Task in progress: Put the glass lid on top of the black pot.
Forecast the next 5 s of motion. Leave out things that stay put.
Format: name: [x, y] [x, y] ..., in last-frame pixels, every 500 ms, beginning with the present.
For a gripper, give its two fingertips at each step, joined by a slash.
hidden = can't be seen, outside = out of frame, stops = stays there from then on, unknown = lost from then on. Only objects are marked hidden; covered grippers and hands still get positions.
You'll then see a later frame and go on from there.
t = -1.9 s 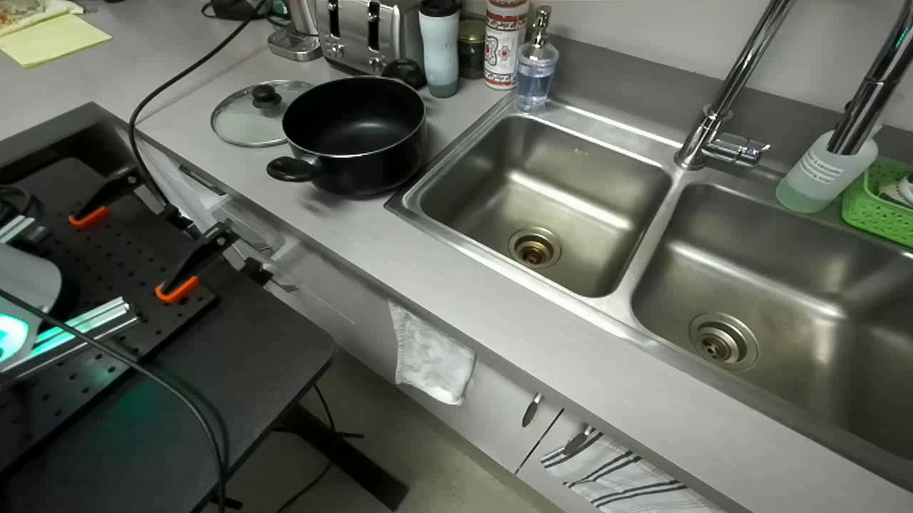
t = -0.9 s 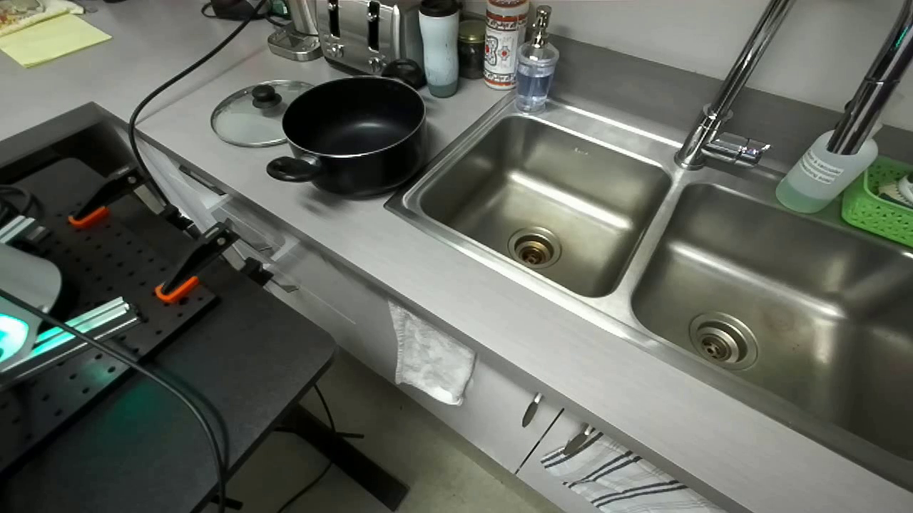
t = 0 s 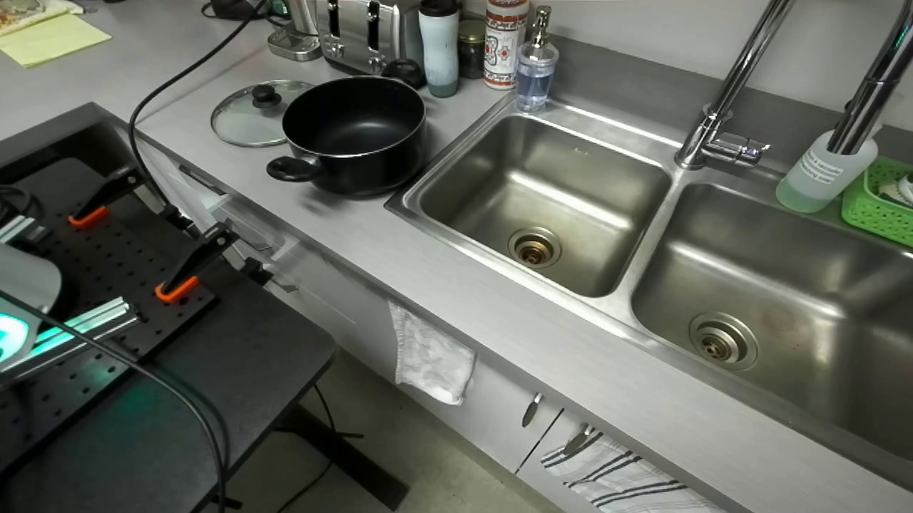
gripper: outside outside outside [250, 34]/[221, 31] [268, 55]/[240, 53] [277, 70]/[250, 70] [281, 79]/[254, 79] [282, 85]/[254, 86] [282, 89]/[255, 91] stops

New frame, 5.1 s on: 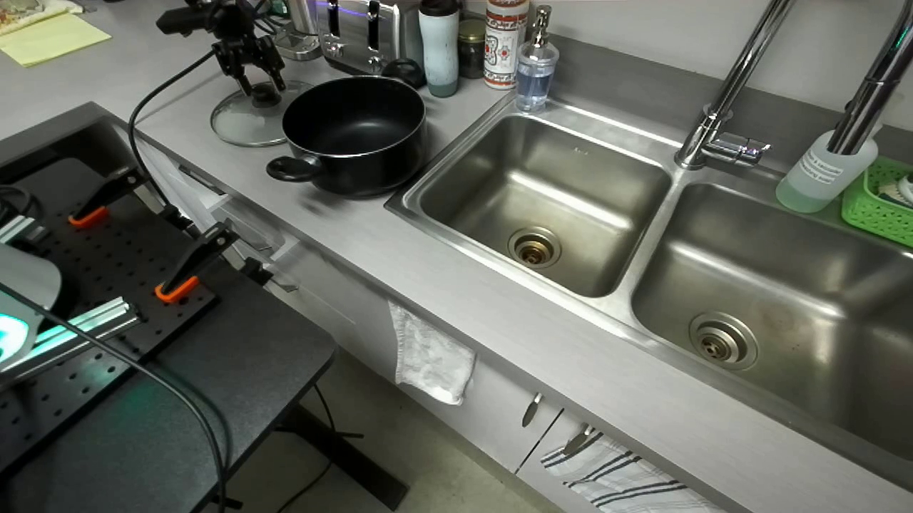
glass lid with black knob: [264, 113] [264, 113] [264, 113] [257, 109] [241, 100] [219, 84] [202, 64] [201, 37] [216, 21] [236, 24] [256, 31]
gripper: [282, 93]/[252, 96] [281, 95]/[254, 97] [276, 97]/[260, 98] [272, 94]/[255, 95] [248, 85]/[230, 86] [226, 67]/[207, 68] [206, 46]/[186, 46] [208, 17]/[188, 16] outside outside [273, 2]/outside

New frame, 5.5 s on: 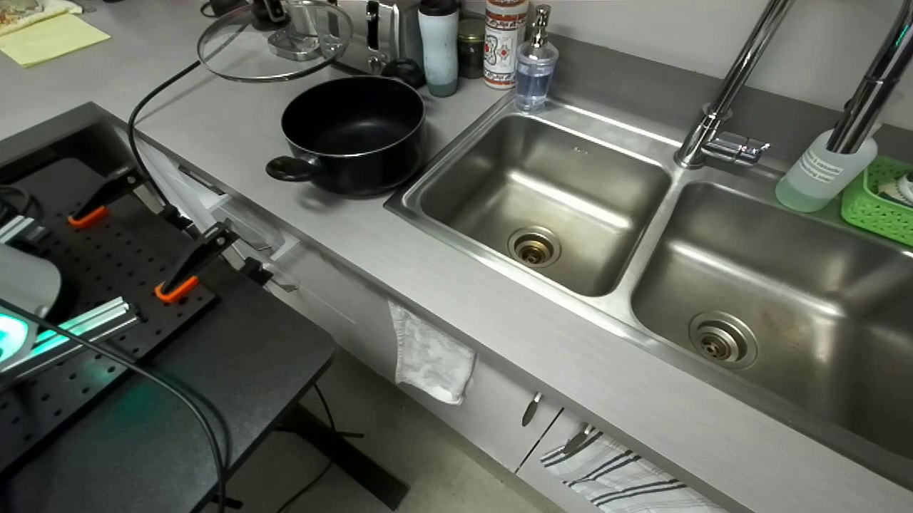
glass lid with black knob: [275, 37] [295, 42] [312, 46] [323, 56] [331, 68] [337, 78] [347, 87] [349, 95] [349, 102] [352, 107] [354, 108]
gripper: [280, 20]/[266, 11] [299, 24]/[287, 11] [315, 27]/[306, 14] [328, 40]/[320, 27] [335, 55]/[328, 40] [340, 67]/[334, 52] [349, 76]/[344, 61] [352, 85]/[348, 70] [353, 92]/[349, 77] stops

